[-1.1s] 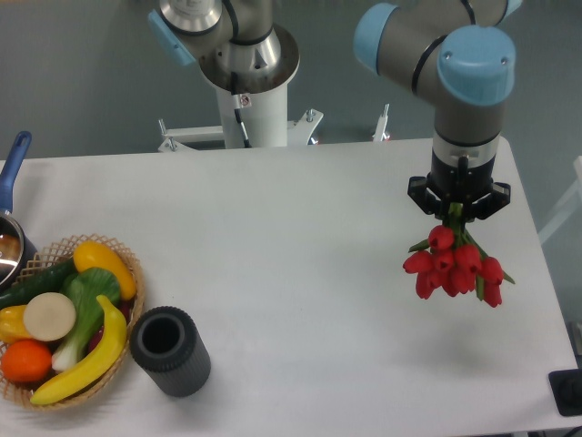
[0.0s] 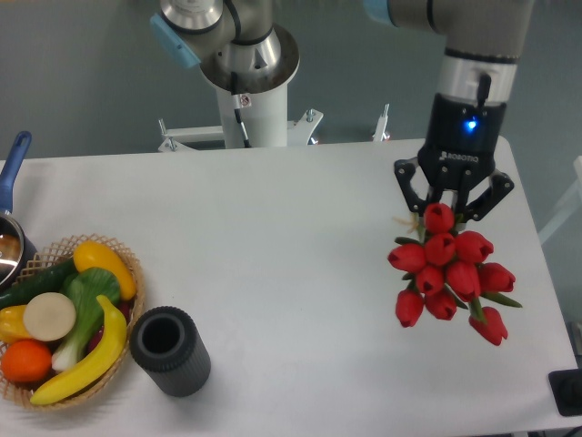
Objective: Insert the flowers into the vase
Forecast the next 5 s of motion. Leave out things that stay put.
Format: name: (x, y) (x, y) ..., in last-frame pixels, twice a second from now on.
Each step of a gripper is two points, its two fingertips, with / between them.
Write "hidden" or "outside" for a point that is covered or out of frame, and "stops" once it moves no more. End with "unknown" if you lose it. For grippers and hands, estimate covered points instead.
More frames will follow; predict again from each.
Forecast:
red tulip bouquet: (447, 269) (368, 275) (235, 310) (154, 300) (133, 289) (131, 293) (140, 301) (146, 309) (152, 322) (157, 331) (157, 332)
gripper: (437, 243)/(437, 243) (357, 258)/(357, 258) (243, 310)/(243, 310) (166, 305)/(166, 305) (147, 291)/(147, 291) (146, 301)/(146, 301) (154, 308)/(153, 305) (158, 311)/(154, 303) (183, 332)/(155, 277) (215, 335)/(182, 283) (329, 298)/(280, 265)

